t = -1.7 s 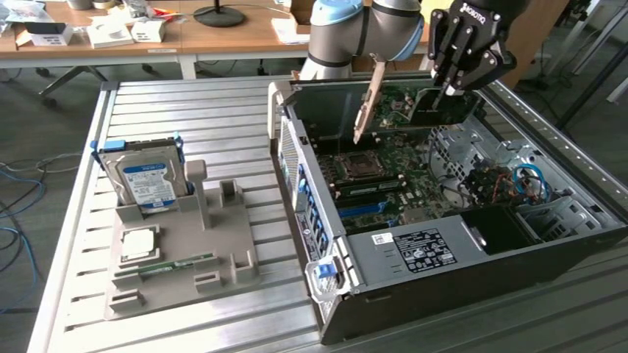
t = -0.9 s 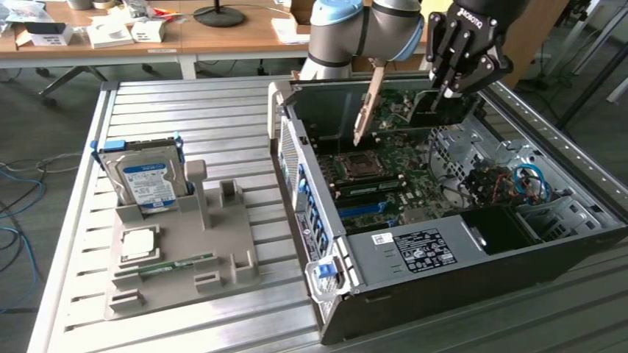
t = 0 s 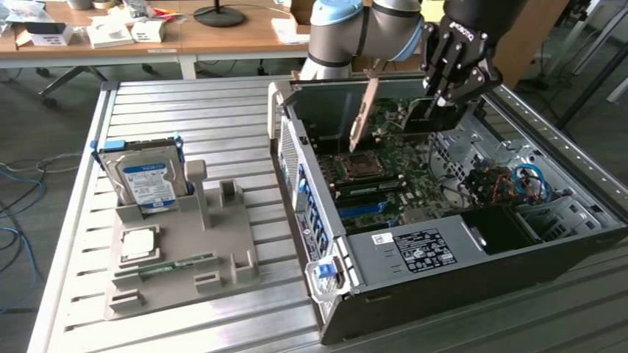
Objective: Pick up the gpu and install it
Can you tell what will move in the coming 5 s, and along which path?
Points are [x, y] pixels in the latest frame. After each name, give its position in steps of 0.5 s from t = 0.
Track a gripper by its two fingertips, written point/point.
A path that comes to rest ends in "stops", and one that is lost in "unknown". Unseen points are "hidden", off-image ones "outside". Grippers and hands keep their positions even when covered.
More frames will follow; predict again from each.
graphics card with metal bracket: [405, 116] [403, 120] [402, 122] [400, 124] [398, 128] [396, 133] [394, 138] [391, 143] [390, 146] stops
gripper: [426, 107]/[431, 114] [422, 111]/[428, 118] [422, 112]/[427, 119] [420, 114]/[426, 122] [418, 119]/[424, 127] [416, 125]/[422, 132] [414, 129]/[420, 137] [412, 134]/[417, 142] [410, 138]/[415, 146] stops

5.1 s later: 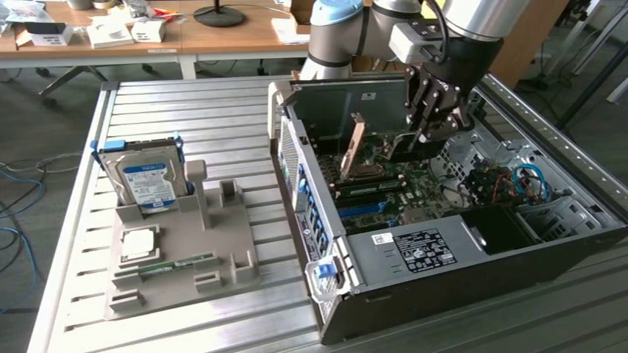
graphics card with metal bracket: [390, 148] [389, 149] [388, 152] [386, 156] [384, 159] [383, 163] [381, 166] [379, 169] stops
gripper: [410, 140]/[415, 147] [409, 140]/[414, 147] [408, 142]/[413, 150] [406, 147]/[411, 155] [405, 151]/[409, 159] [403, 155]/[408, 163] [401, 159]/[406, 167] [401, 160]/[405, 168] [400, 161]/[405, 169] stops

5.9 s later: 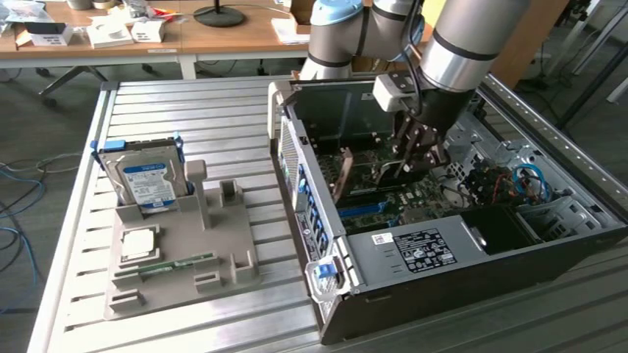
graphics card with metal bracket: [376, 176] [374, 177] [372, 179] [371, 180] [369, 181] [367, 182] [366, 183] [364, 184] stops
gripper: [397, 166]/[401, 174] [395, 169]/[399, 176] [394, 170]/[398, 178] [391, 171]/[395, 178] [389, 173]/[394, 180] [388, 175]/[392, 182] [386, 175]/[391, 183] [385, 176]/[389, 183] [384, 177]/[388, 184] stops

